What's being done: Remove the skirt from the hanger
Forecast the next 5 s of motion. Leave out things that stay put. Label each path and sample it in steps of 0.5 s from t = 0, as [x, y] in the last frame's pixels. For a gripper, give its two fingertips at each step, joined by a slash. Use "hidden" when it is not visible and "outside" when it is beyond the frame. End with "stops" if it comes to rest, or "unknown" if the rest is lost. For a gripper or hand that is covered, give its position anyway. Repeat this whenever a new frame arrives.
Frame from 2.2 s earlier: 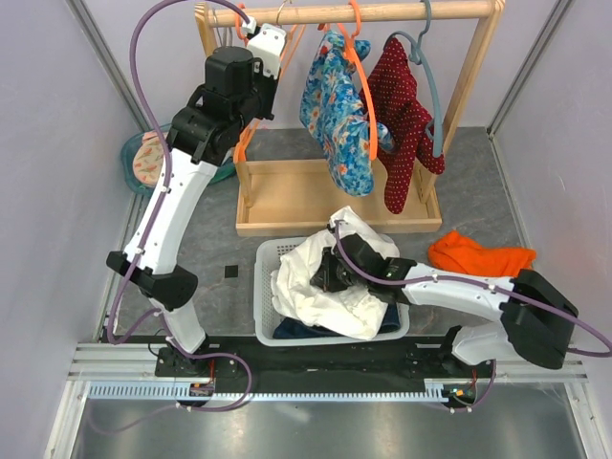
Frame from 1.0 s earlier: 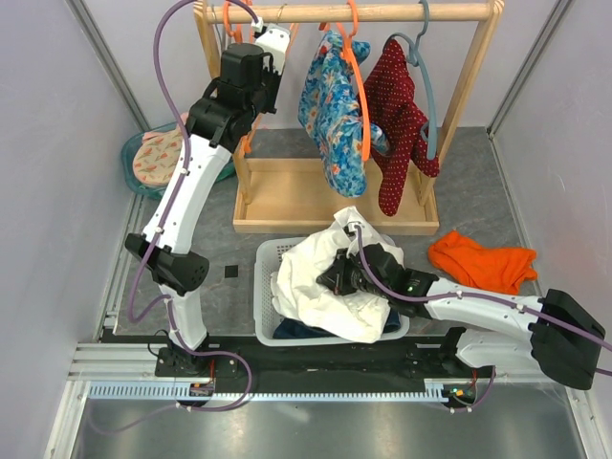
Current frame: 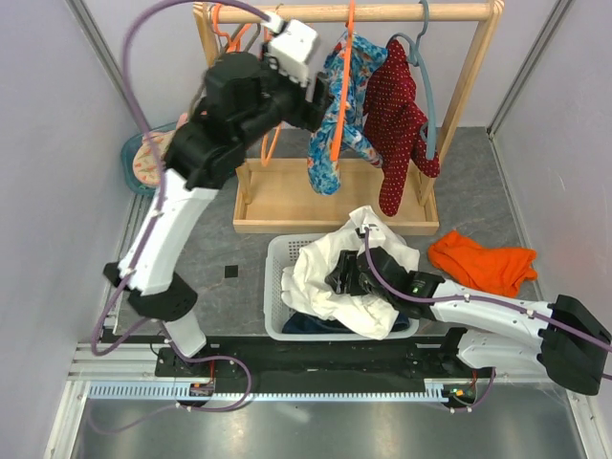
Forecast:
blue floral skirt: [342, 113] [349, 113] [346, 101] [328, 99] [303, 125] [301, 140] [300, 144] [304, 145] [338, 161] [426, 256] [346, 234]
orange plastic hanger: [343, 77] [343, 77] [344, 71] [318, 76] [293, 91] [296, 104] [296, 106] [297, 108] [303, 112] [298, 102] [297, 86]
blue-grey hanger: [421, 76] [419, 76] [402, 76] [397, 78] [408, 78] [416, 76] [416, 76] [410, 78] [409, 77] [435, 69] [430, 71]
robot's left gripper: [304, 79]/[334, 97] [333, 99]/[353, 112] [337, 97]/[339, 98] [313, 89]/[315, 90] [272, 109]/[274, 111] [281, 128]/[283, 129] [280, 129]/[282, 131] [280, 129]/[282, 131] [291, 133]/[293, 135] [290, 121]/[293, 122] [292, 102]/[294, 103]
robot's right gripper: [328, 279]/[345, 278] [329, 279]/[347, 277] [324, 278]/[349, 273] [328, 250]/[357, 237] [323, 244]/[345, 228] [284, 226]/[307, 206] [286, 220]/[321, 193] [286, 206]/[295, 198] [378, 166]/[378, 166] [407, 182]/[407, 182] [360, 193]/[360, 193]

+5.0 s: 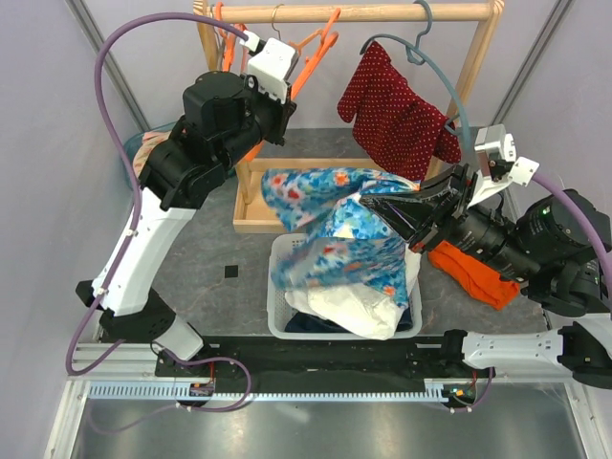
blue floral skirt: [346, 232] [352, 277] [342, 283] [338, 284] [337, 284] [336, 284] [331, 284] stops
orange plastic hanger: [296, 86] [301, 79] [296, 77] [298, 73] [319, 69] [314, 72] [317, 73] [320, 74] stops
blue-grey hanger: [430, 71] [415, 76] [399, 78] stops
robot's left gripper: [291, 103]/[294, 104] [298, 98]/[300, 100] [295, 92]/[297, 93] [296, 92]/[298, 93] [288, 100]/[311, 107] [257, 81]/[292, 95] [241, 81]/[280, 103] [273, 85]/[309, 107] [268, 96]/[303, 118] [257, 103]/[294, 127] [256, 109]/[293, 131]
robot's right gripper: [361, 193]/[361, 193] [316, 233]/[316, 233] [314, 274]/[314, 274] [305, 285]/[305, 285] [302, 289]/[302, 289] [294, 283]/[302, 281] [275, 237]/[300, 223] [351, 151]/[390, 142] [375, 60]/[421, 67] [386, 59]/[426, 68] [389, 68]/[416, 73]

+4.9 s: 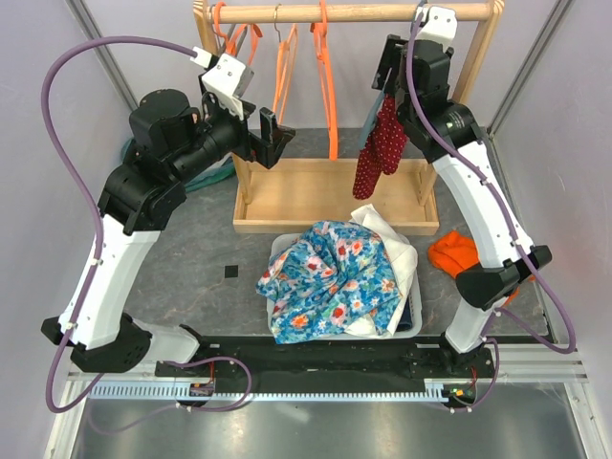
red polka-dot skirt: [394, 116] [398, 107] [404, 103] [383, 170] [378, 202] [377, 201] [374, 192] [325, 195] [291, 234] [327, 249] [326, 272]
orange plastic hanger: [325, 74] [324, 74] [326, 74] [328, 74] [317, 73] stops
blue-grey hanger: [396, 77] [414, 73] [425, 72] [419, 132] [427, 157] [419, 156] [420, 153] [440, 159] [432, 130] [426, 96] [425, 75]
robot's left gripper: [256, 107]/[293, 130] [255, 113]/[292, 135] [252, 113]/[289, 135] [266, 117]/[300, 142] [292, 124]/[319, 151] [313, 150]/[332, 178] [330, 159]/[330, 159] [278, 142]/[278, 142] [314, 157]/[314, 157] [357, 234]/[357, 234] [309, 282]/[309, 282]
robot's right gripper: [387, 65]/[420, 72] [409, 71]/[413, 71] [418, 60]/[422, 61] [416, 139]/[420, 138] [437, 186]/[439, 184] [423, 182]/[425, 179] [428, 180]/[431, 178] [441, 159]/[445, 159] [431, 130]/[434, 130] [421, 96]/[425, 97] [421, 72]/[425, 73]

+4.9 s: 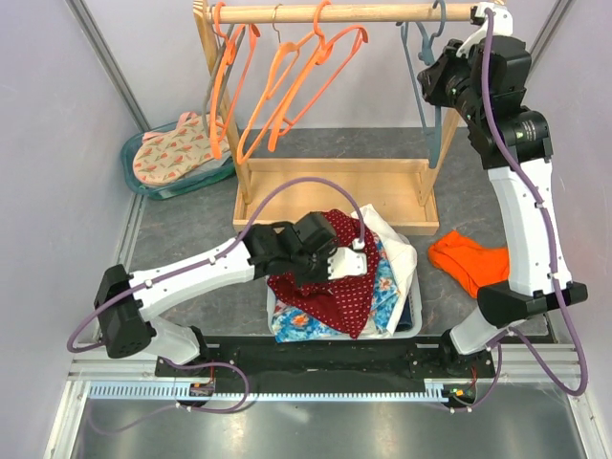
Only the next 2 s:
red polka-dot skirt: [328, 273] [320, 271] [316, 270] stops
robot's left gripper: [319, 276]/[319, 276] [293, 271]/[293, 303] [288, 250]/[293, 284] [286, 246]/[291, 284] [205, 183]/[235, 221]
robot's right gripper: [423, 75]/[427, 76] [413, 72]/[416, 73] [400, 83]/[431, 90] [426, 107]/[464, 116] [435, 180]/[475, 185]

